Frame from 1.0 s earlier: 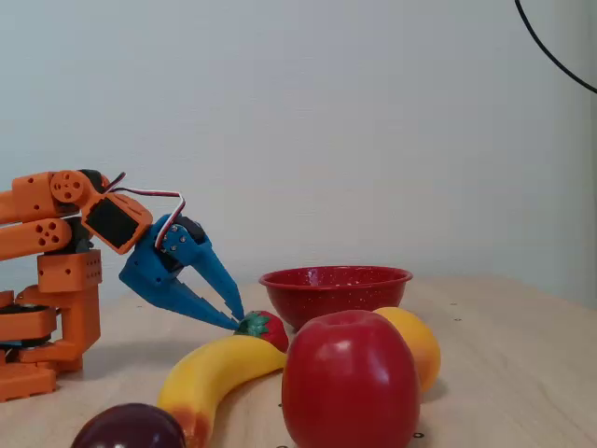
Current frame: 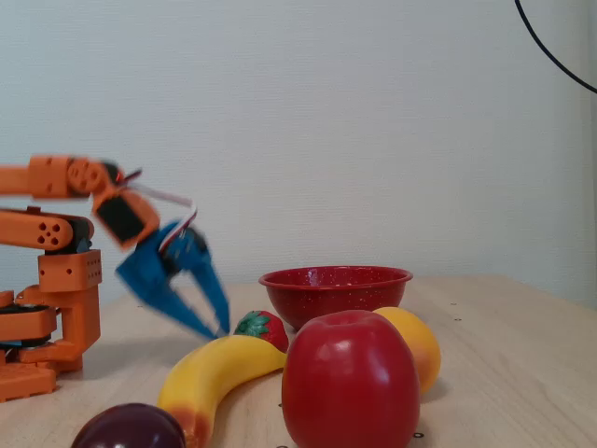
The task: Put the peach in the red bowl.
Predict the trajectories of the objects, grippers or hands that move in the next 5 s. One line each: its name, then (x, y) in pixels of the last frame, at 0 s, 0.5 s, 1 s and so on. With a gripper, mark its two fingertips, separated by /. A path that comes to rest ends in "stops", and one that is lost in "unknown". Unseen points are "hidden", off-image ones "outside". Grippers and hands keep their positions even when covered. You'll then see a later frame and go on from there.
blue gripper: (217, 340)/(227, 333) (257, 250)/(264, 243) (278, 234)/(330, 222) (292, 299)/(420, 254) (329, 370)/(478, 313) (344, 391)/(495, 330) (341, 394)/(490, 334) (339, 394)/(486, 336) (342, 394)/(488, 336) (343, 394)/(475, 352) (344, 390)/(458, 365)

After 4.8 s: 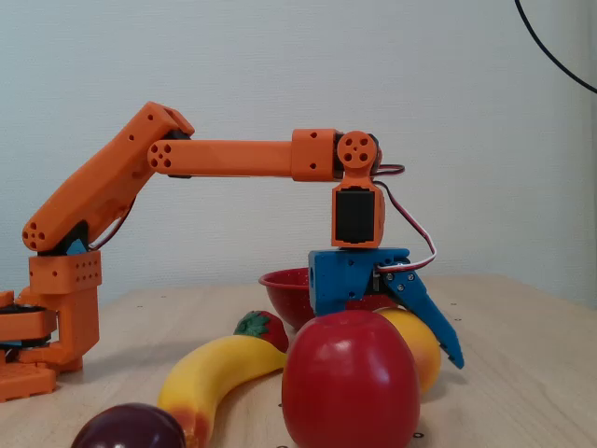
yellow-orange peach: (394, 356) (397, 355) (398, 355) (380, 223) (351, 118) (311, 102) (298, 169) (321, 241) (332, 274) (334, 281) (336, 289)
blue gripper: (342, 394)/(461, 368) (347, 384)/(454, 362) (348, 383)/(454, 362) (343, 262)/(434, 223) (330, 161)/(398, 107) (299, 141)/(343, 88) (281, 198)/(325, 159) (297, 261)/(348, 228) (294, 276)/(337, 250) (277, 258)/(303, 239) (261, 240)/(269, 229)

